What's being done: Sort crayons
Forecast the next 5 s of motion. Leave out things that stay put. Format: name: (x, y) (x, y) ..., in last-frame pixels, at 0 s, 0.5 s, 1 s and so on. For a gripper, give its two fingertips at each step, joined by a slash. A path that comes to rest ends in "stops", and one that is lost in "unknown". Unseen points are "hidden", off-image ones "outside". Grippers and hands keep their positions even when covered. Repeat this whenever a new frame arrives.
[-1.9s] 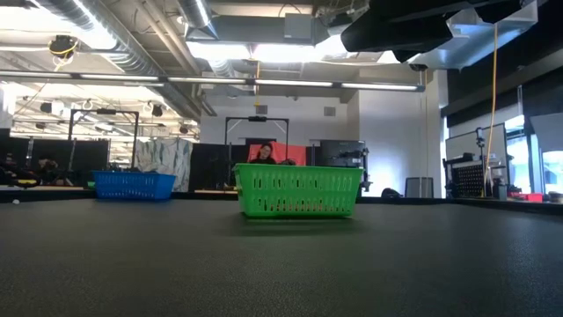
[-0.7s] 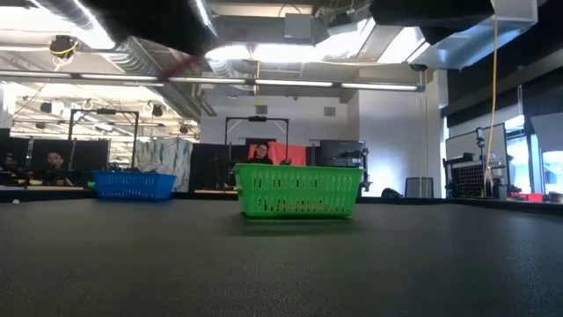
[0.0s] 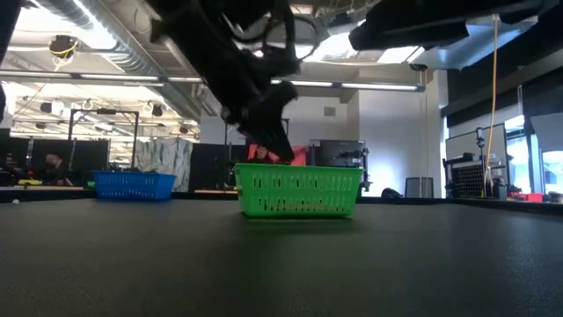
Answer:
red crayon: hidden hidden hidden hidden hidden hidden hidden (25, 110) (198, 97) hidden hidden
left gripper: (289, 162)/(294, 158) (285, 148)/(291, 145) outside outside outside outside outside (2, 122)/(9, 111) (196, 101)/(204, 94) (263, 125)/(269, 120) (289, 161)/(295, 158)
right gripper: (355, 49)/(349, 36) (351, 51)/(347, 39) (353, 46)/(348, 32) (363, 43)/(356, 28) (367, 41)/(359, 25) (367, 41)/(359, 25) (367, 41)/(359, 25) (366, 41)/(359, 25) (355, 47)/(347, 31) (337, 75)/(331, 62) (319, 109)/(314, 99)

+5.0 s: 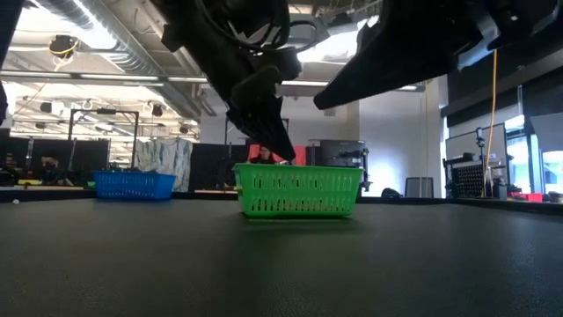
left gripper: (289, 161)/(295, 158) (249, 89)/(255, 85) (159, 100)/(165, 93) (149, 106)/(154, 100) (141, 110)/(145, 104) (142, 106)/(146, 100) (140, 95)/(144, 89) stops
right gripper: (319, 109)/(314, 99) (339, 75)/(333, 67) (352, 102)/(348, 98) (391, 99)/(388, 94) (426, 96)/(424, 90) (443, 95)/(440, 88) stops

